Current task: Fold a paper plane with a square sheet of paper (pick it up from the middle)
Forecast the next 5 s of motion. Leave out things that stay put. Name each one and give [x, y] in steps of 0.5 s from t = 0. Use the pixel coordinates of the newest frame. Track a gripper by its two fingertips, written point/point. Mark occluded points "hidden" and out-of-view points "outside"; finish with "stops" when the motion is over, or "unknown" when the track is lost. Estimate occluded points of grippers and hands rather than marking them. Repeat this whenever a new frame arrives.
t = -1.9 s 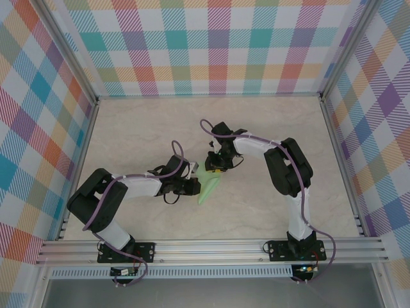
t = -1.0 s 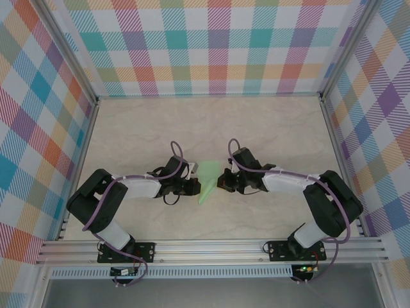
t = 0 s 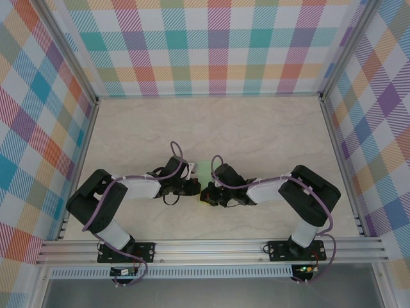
robot's right gripper: [199, 200]/[199, 200] [200, 201]/[200, 201] [198, 202]/[198, 202] [199, 203]/[199, 203] [202, 197]/[202, 197] [203, 198]/[203, 198] [205, 189]/[205, 189] [207, 189]/[207, 189] [212, 185]/[212, 185] [214, 178]/[214, 179] [217, 180]/[217, 180]

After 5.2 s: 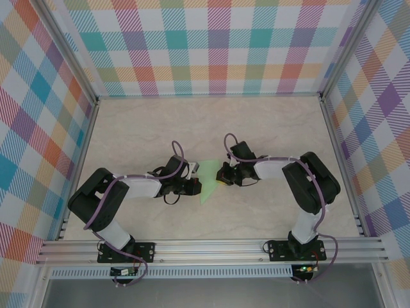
robot's left gripper: [200, 189]/[200, 189] [201, 188]/[201, 188] [201, 188]/[201, 188] [200, 188]/[202, 188] [189, 180]/[194, 179] [210, 194]/[212, 193] [211, 197]/[213, 196] [205, 201]/[208, 200] [200, 206]/[203, 205] [205, 191]/[208, 191] [205, 196]/[206, 196]

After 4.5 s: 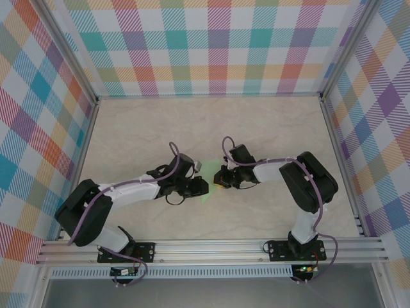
robot's left gripper: [206, 191]/[208, 191] [205, 196]/[206, 196] [205, 196]/[205, 196] [205, 196]/[205, 196] [204, 196]/[204, 196] [204, 196]/[204, 196] [199, 200]/[199, 200] [197, 191]/[199, 191] [194, 192]/[195, 192] stops
robot's right gripper: [214, 183]/[214, 183] [215, 183]/[216, 183] [209, 186]/[209, 186] [210, 189]/[211, 189] [214, 183]/[215, 183] [220, 177]/[221, 178] [227, 172]/[230, 174] [218, 182]/[224, 186] [213, 183]/[220, 188] [210, 181]/[216, 186] [206, 176]/[212, 181]

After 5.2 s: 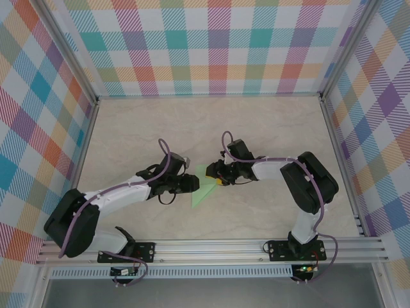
robot's left gripper: [190, 185]/[197, 185] [189, 194]/[203, 195] [191, 195]/[205, 198] [193, 198]/[203, 200] [195, 198]/[202, 199] [197, 198]/[201, 199] [197, 197]/[199, 197] stops
robot's right gripper: [205, 176]/[211, 180] [204, 173]/[210, 176] [204, 172]/[210, 176] [204, 172]/[209, 175] [204, 173]/[209, 176] [204, 173]/[210, 177] [208, 170]/[215, 173] [217, 175]/[224, 179] [214, 177]/[218, 179] [207, 183]/[211, 185] [201, 182]/[205, 184]

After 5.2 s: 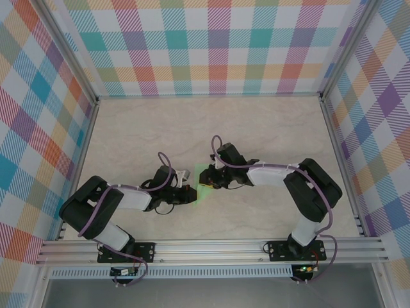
robot's right gripper: [199, 182]/[202, 184] [201, 181]/[204, 183] [203, 177]/[206, 179] [197, 180]/[200, 182] [193, 177]/[196, 179] [194, 174]/[198, 176] [197, 174]/[200, 176] [199, 172]/[201, 174] [198, 172]/[200, 173] stops

